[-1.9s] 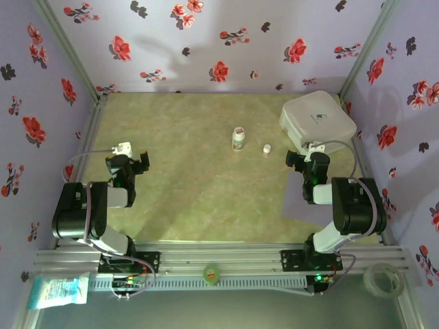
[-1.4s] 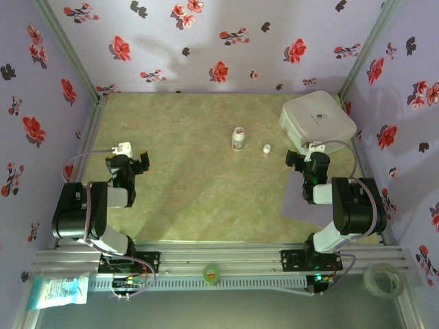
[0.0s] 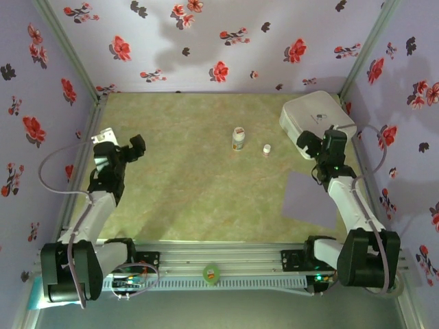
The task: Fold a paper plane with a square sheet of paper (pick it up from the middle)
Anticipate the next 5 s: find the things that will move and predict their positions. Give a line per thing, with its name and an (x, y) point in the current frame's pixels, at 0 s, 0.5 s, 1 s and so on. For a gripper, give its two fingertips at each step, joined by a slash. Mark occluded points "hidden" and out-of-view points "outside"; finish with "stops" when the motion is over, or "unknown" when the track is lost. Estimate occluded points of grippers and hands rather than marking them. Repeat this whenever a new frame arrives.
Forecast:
purple square paper sheet: (311, 199) (311, 199) (311, 199) (302, 196) (296, 195) (276, 193) (244, 190) (225, 190) (220, 190) stops
robot's left gripper: (113, 145)/(136, 137) (159, 165)/(177, 159) (178, 165)/(198, 162) (175, 165)/(195, 162) (174, 164)/(195, 161) (174, 164)/(194, 161) (171, 164)/(192, 161) (152, 171)/(175, 166) (163, 170)/(184, 167) (199, 176)/(219, 176) (209, 184)/(228, 184)
robot's right gripper: (306, 137)/(326, 150) (297, 173)/(314, 190) (283, 180)/(299, 195) (261, 178)/(276, 191) (279, 175)/(295, 189) (259, 184)/(275, 194) (225, 178)/(238, 190) (203, 176)/(216, 189) (222, 170)/(237, 181) (257, 165)/(273, 177) (266, 169)/(283, 182)

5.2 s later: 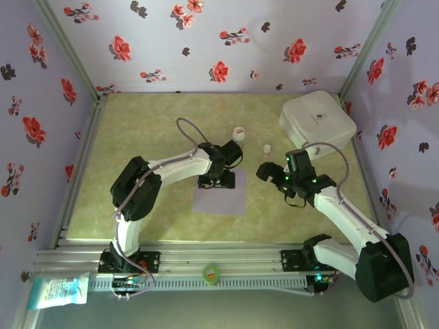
purple square paper sheet: (219, 191) (219, 191) (219, 191) (219, 191) (219, 190) (219, 188) (219, 181) (226, 169) (231, 177) (229, 182) (225, 184)
robot's left gripper: (208, 186)/(228, 186) (210, 186)/(229, 187) (210, 187)/(229, 188) (210, 188)/(229, 188) (211, 188)/(229, 188) (214, 187)/(225, 187) (215, 178)/(221, 178) (221, 169)/(227, 167) (228, 174)/(233, 172) (221, 183)/(228, 180) (212, 184)/(223, 180)
robot's right gripper: (261, 173)/(279, 185) (255, 178)/(272, 190) (254, 179)/(272, 191) (255, 179)/(273, 191) (257, 182)/(275, 194) (258, 179)/(276, 192) (260, 171)/(278, 184) (262, 162)/(279, 175) (254, 157)/(268, 167) (250, 162)/(263, 173) (247, 165)/(260, 175)

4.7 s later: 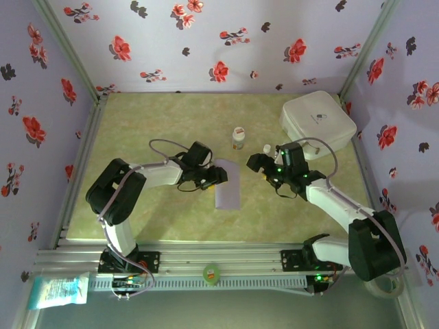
robot's left gripper: (217, 184)/(226, 180) (210, 183)/(220, 179) (206, 185)/(216, 182) stops
robot's right gripper: (248, 163)/(262, 175) (246, 167)/(257, 176) (244, 173)/(250, 178) (243, 174)/(249, 179) (242, 175)/(249, 181) (243, 176)/(250, 182) (243, 177)/(250, 182) (243, 177)/(250, 183) (243, 177)/(250, 183) (242, 178)/(250, 184) (243, 179)/(246, 181)

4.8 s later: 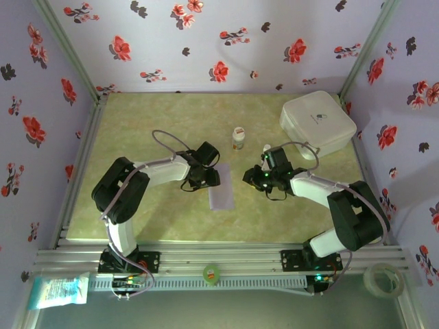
robot's left gripper: (204, 185)/(215, 183) (204, 185)/(215, 183) (204, 185)/(215, 183) (204, 185)/(215, 183) (204, 185)/(215, 183) (204, 185)/(215, 183) (204, 185)/(215, 183) (204, 185)/(215, 183) (204, 184)/(216, 182) (206, 172)/(210, 171) (220, 179)/(220, 179)
robot's right gripper: (244, 179)/(247, 182) (242, 180)/(244, 182) (242, 180)/(244, 182) (240, 181)/(242, 182) (239, 181)/(241, 182) (239, 182)/(240, 183) (229, 184)/(229, 184) stops

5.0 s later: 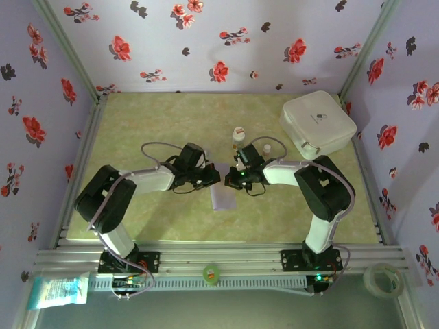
robot's left gripper: (220, 179)/(220, 179) (214, 188)/(214, 188) (216, 185)/(216, 184) (215, 194)/(215, 194) (214, 191)/(214, 191) (218, 198)/(218, 198) (214, 201)/(214, 201) (220, 201)/(220, 201) (216, 207)/(216, 207) (211, 211)/(211, 211) (210, 179)/(210, 179)

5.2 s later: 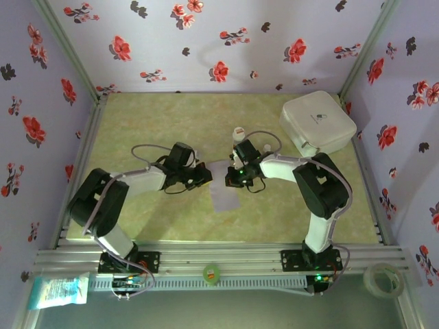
robot's left gripper: (213, 179)/(213, 179) (213, 184)/(213, 184) (214, 179)/(214, 179) (211, 177)/(211, 177) (214, 171)/(214, 171) (211, 173)/(212, 173) (207, 170)/(207, 170) (202, 165)/(203, 165) (196, 157)/(197, 157) (213, 171)/(213, 171) (208, 174)/(209, 173)

